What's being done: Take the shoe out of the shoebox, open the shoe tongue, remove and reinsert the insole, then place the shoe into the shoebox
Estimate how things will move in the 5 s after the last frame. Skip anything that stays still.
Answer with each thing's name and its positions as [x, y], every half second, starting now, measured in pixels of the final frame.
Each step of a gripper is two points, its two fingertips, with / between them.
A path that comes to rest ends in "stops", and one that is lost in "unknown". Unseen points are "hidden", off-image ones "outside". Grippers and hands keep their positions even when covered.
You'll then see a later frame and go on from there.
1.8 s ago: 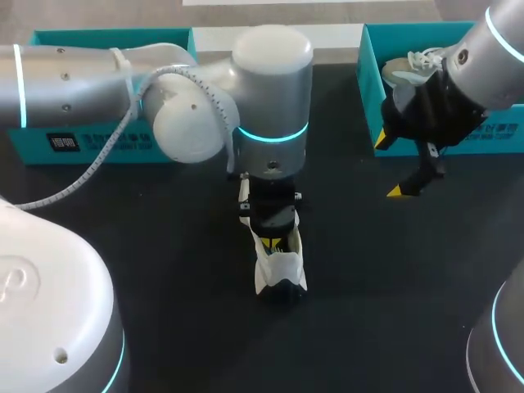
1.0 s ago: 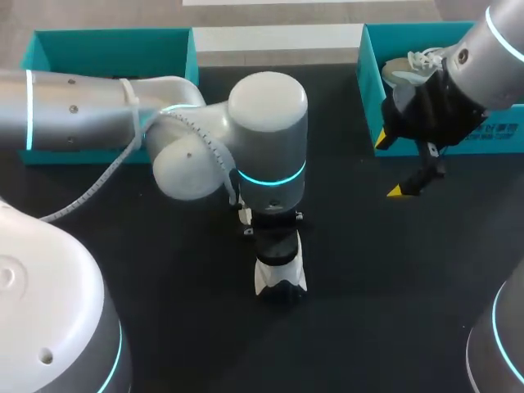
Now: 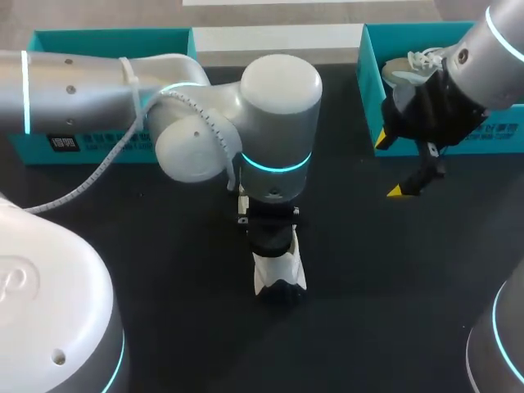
robot's left gripper: [265, 254]/[264, 254] [267, 260]/[266, 260] [274, 255]/[273, 255] [271, 223]/[271, 223] [284, 223]/[254, 227] [289, 219]/[245, 226] [286, 211]/[242, 214] [279, 184]/[235, 184] [273, 182]/[254, 182] [273, 199]/[259, 199] [273, 214]/[260, 214]

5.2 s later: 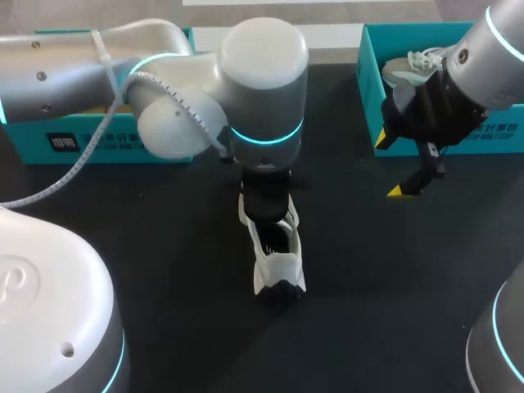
robot's left gripper: [272, 213]/[260, 213] [268, 200]/[264, 200] [268, 212]/[261, 212] [271, 214]/[261, 214] [272, 224]/[263, 225] [277, 207]/[258, 219] [288, 200]/[251, 227] [278, 202]/[257, 244] [269, 229]/[272, 274] [275, 249]/[286, 291] [278, 262]/[285, 296]

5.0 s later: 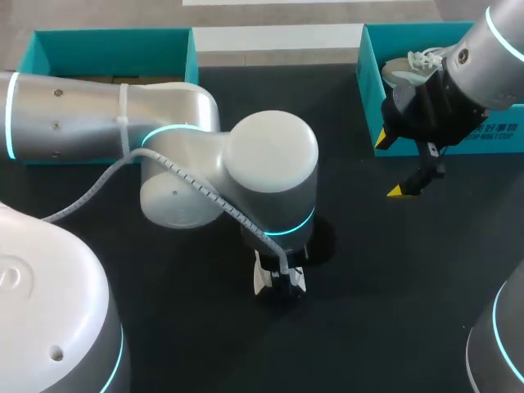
white sneaker with black logo: [272, 227] [269, 228] [255, 221] [258, 192] [251, 166] [245, 168] [224, 143] [212, 133] [151, 106] [95, 79] [73, 70]
robot's left gripper: [278, 262]/[285, 296] [274, 277]/[276, 296] [276, 282]/[276, 289] [261, 255]/[259, 261] [250, 232]/[248, 238] [236, 232]/[233, 237] [210, 199]/[206, 203] [189, 185]/[184, 189] [127, 153]/[122, 157] [65, 121]/[59, 125] [43, 109]/[36, 112]

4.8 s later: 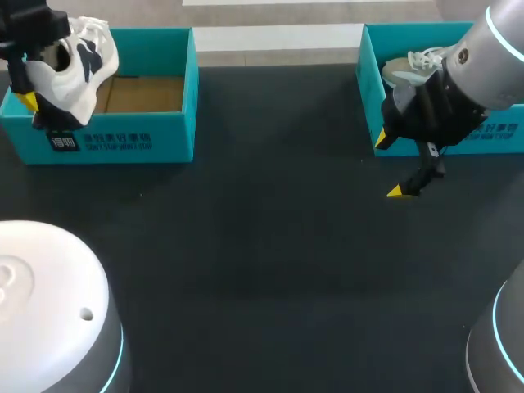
white sneaker with black logo: [73, 71] [72, 69] [30, 51] [17, 43] [20, 43] [31, 43] [40, 49] [47, 61] [58, 63] [70, 62] [85, 66]
robot's left gripper: [42, 110]/[35, 113] [39, 107]/[33, 110] outside outside outside outside outside outside outside outside [17, 65]/[10, 63]

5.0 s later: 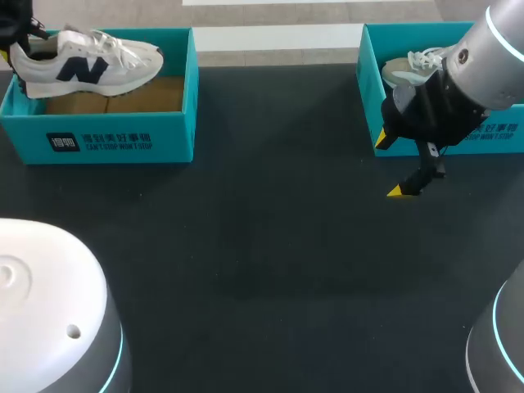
white sneaker with black logo: [85, 66] [96, 83] [100, 94] [103, 106] [102, 112] stops
robot's left gripper: [17, 65]/[10, 63] [32, 84]/[25, 82] [37, 95]/[31, 93] [38, 110]/[32, 108] [36, 121]/[29, 118] [37, 128]/[31, 125] [45, 132]/[26, 124] [49, 116]/[24, 107] [51, 92]/[23, 86] [35, 70]/outside [23, 63]/outside
robot's right gripper: [392, 198]/[381, 155] [392, 198]/[381, 155] [392, 198]/[381, 155] [392, 198]/[381, 155] [392, 198]/[381, 155] [392, 198]/[381, 155] [392, 198]/[381, 155] [392, 198]/[381, 155] [392, 198]/[381, 155] [389, 168]/[386, 125] [415, 113]/[434, 80]

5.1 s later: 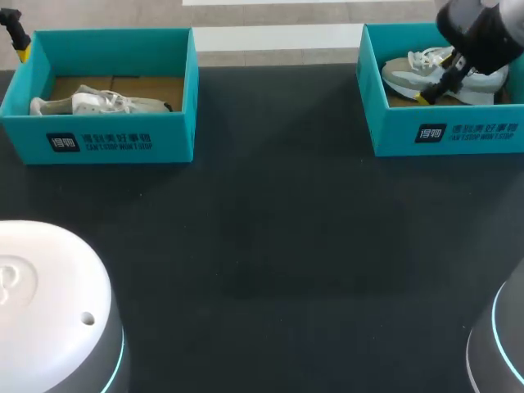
robot's right gripper: [418, 105]/[441, 74] [409, 99]/[444, 76] [409, 98]/[444, 75] [430, 74]/[468, 67] [454, 56]/[498, 58] [470, 55]/[512, 58] [486, 58]/outside [490, 62]/[514, 64] [492, 68]/[510, 69] [491, 74]/[507, 74] [503, 75]/[507, 75]

